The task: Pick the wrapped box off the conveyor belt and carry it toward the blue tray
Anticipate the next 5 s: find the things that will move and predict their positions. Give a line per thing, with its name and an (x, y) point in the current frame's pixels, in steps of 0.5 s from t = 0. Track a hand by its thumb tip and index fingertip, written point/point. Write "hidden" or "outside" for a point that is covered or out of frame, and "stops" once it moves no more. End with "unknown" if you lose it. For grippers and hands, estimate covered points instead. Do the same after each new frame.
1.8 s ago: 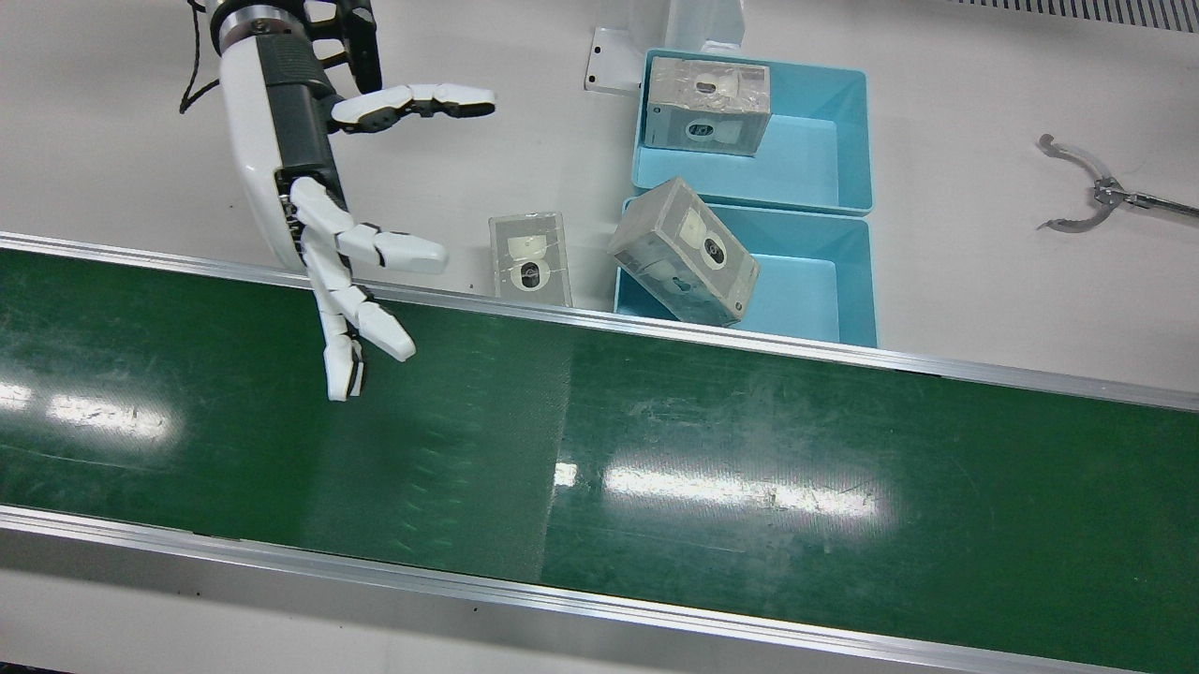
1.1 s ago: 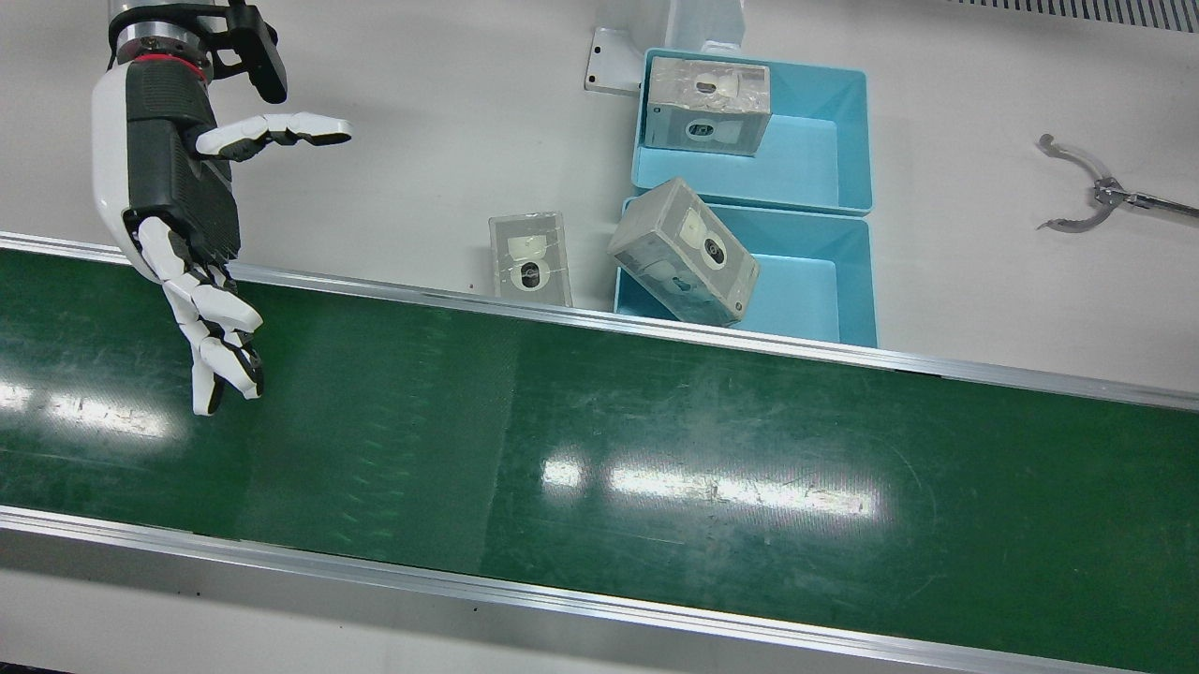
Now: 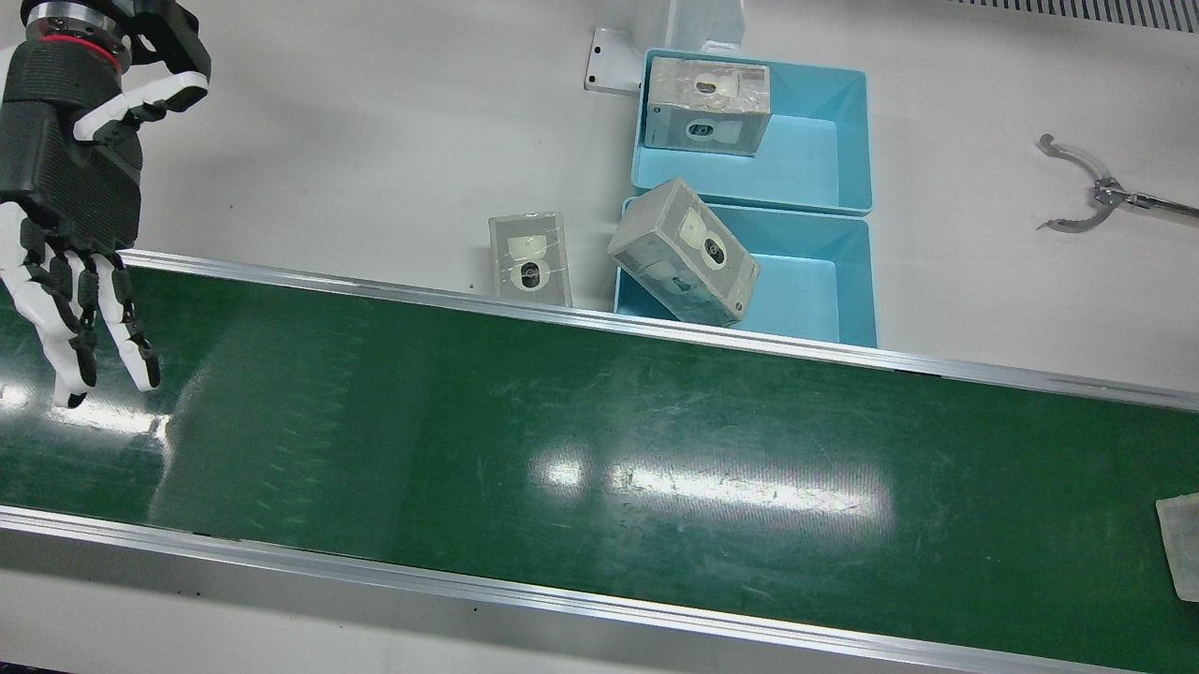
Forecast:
plastic-wrapped white box: (1186, 547) (1166, 538) (1146, 530) (1125, 520) (1103, 510) (1077, 503) (1041, 497) (1001, 490) (953, 483) (906, 475) (861, 469)
white five-fingered robot hand: (204, 84)/(82, 388) (212, 97)/(114, 353) (223, 111)/(145, 328) (244, 135)/(167, 352) (262, 156)/(183, 374) (259, 161)/(170, 382) (260, 173)/(169, 394) (265, 185)/(175, 405) (279, 195)/(196, 412) (287, 202)/(206, 420) (281, 201)/(193, 430)

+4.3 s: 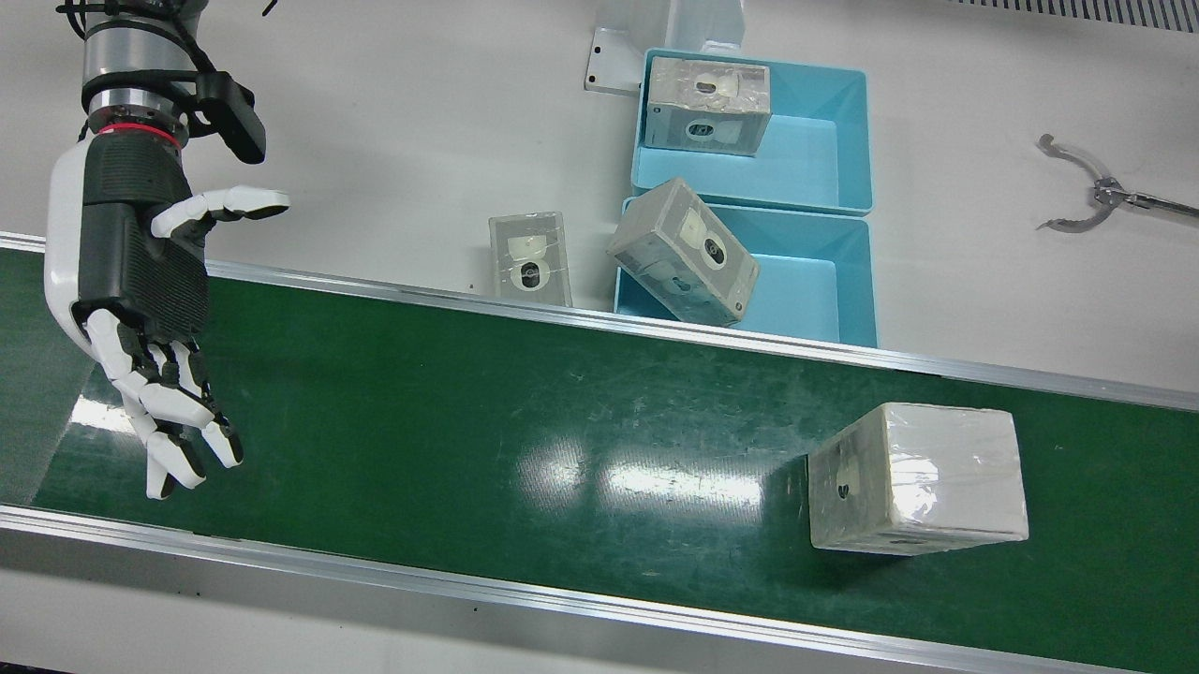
plastic-wrapped white box: (920, 477) (875, 471) (828, 465) (781, 458) (735, 452) (687, 445) (637, 438) (588, 431) (535, 424) (489, 418) (444, 412)
white five-fingered robot hand: (288, 202)/(210, 417) (282, 201)/(196, 427) (284, 208)/(195, 436) (287, 217)/(197, 445) (293, 224)/(191, 463) (295, 222)/(189, 484) (294, 214)/(197, 501) (292, 207)/(204, 519) (347, 209)/(232, 515) (382, 228)/(251, 515) (406, 256)/(287, 502)

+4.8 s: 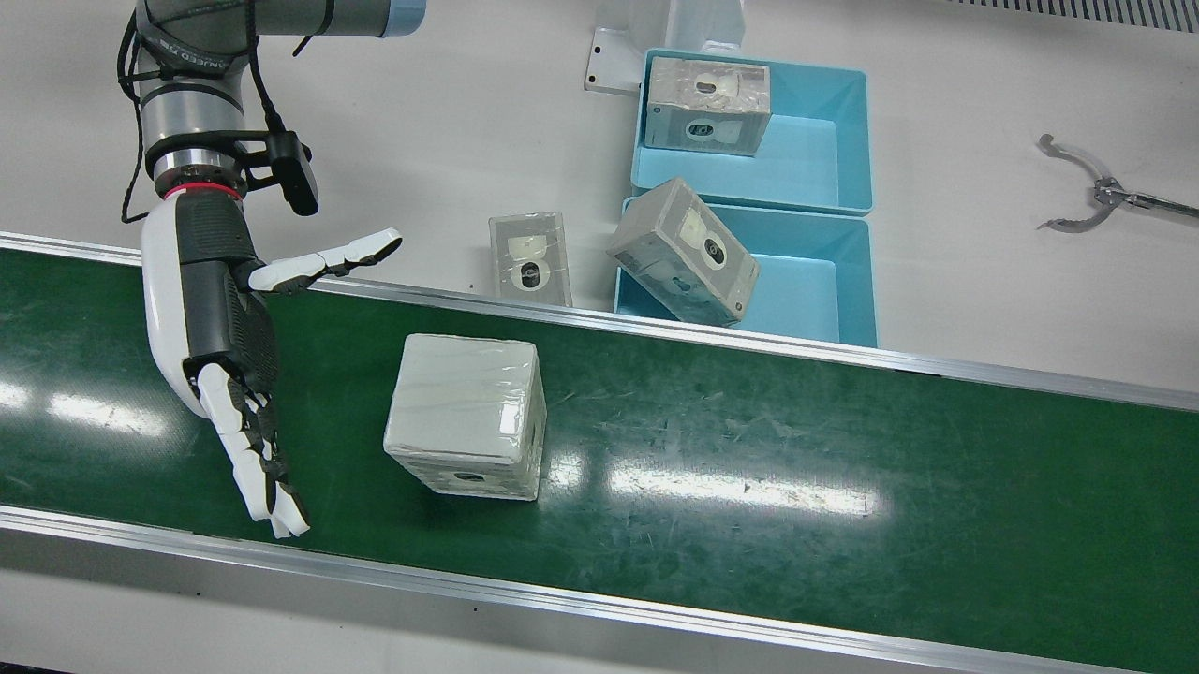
plastic-wrapped white box: (467, 416) (421, 408) (376, 401) (367, 366) (451, 241) (591, 117) (700, 119) (776, 135) (784, 182) (792, 229) (800, 267)
white five-fingered robot hand: (399, 238)/(260, 515) (412, 274)/(314, 490) (425, 310)/(368, 465) (395, 284)/(348, 440) (422, 160)/(437, 295) (513, 35)/(591, 137) (640, 44)/(706, 129) (731, 55)/(787, 129) (749, 67)/(800, 145) (767, 79)/(813, 161) (746, 100)/(777, 188)

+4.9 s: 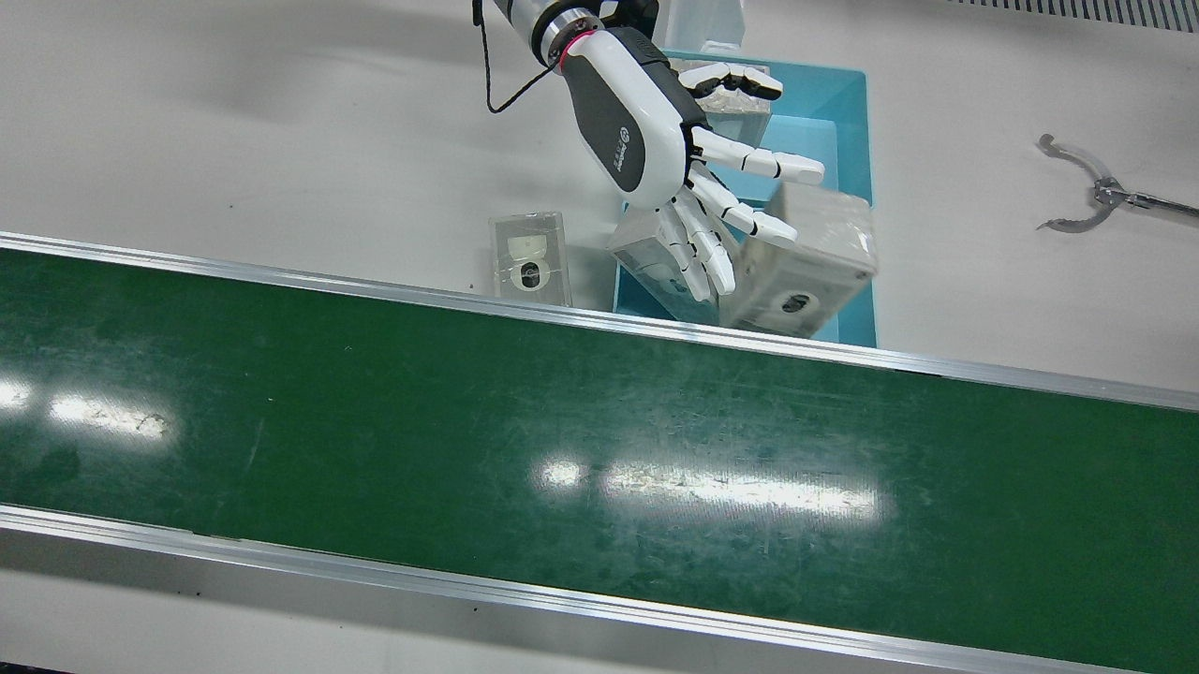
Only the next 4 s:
plastic-wrapped white box: (798, 262) (804, 279) (809, 297) (815, 314) stops
plastic-wrapped white box: hidden hidden hidden hidden hidden (1167, 535) (1149, 527) (1130, 519) (1117, 513)
metal reacher tool: (1113, 193) (1113, 193) (1113, 193) (1113, 193) (1113, 193) (1113, 193) (1082, 244) (1049, 298) (1027, 335)
white five-fingered robot hand: (779, 88)/(822, 172) (667, 128)/(670, 227) (554, 168)/(517, 281) (442, 208)/(365, 335) (353, 174)/(302, 325) (265, 137)/(243, 313) (298, 161)/(215, 356) (338, 189)/(190, 401) (365, 208)/(172, 433)

